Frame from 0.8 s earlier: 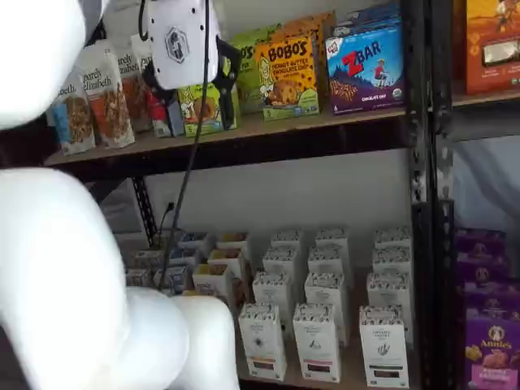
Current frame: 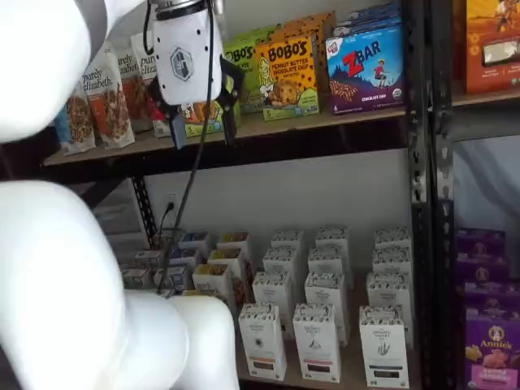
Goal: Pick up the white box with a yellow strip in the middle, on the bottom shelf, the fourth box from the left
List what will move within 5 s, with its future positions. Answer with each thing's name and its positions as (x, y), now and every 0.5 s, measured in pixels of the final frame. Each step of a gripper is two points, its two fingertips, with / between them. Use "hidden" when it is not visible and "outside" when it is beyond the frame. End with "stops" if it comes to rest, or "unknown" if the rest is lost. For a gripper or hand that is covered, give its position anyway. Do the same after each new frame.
gripper: (182, 137)/(229, 133) (192, 153)/(238, 150) (197, 170)/(241, 168) (196, 181)/(238, 180) (197, 202)/(237, 202) (202, 228)/(240, 228) (209, 249)/(246, 250) (214, 270)/(249, 270) (221, 273)/(254, 273) (233, 279)/(265, 280) (239, 289)/(270, 291)

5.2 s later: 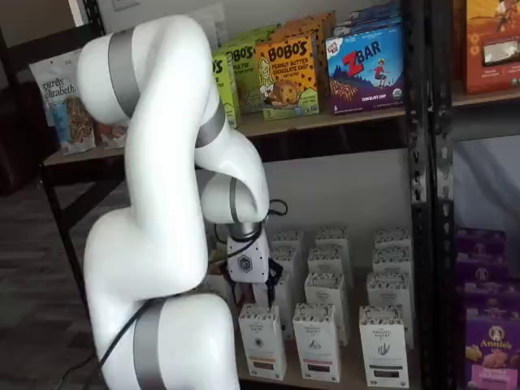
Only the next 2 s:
gripper: (240, 294)/(271, 296) (242, 299)/(272, 300) (244, 303)/(273, 305) (248, 303)/(277, 304) (248, 298)/(276, 300)

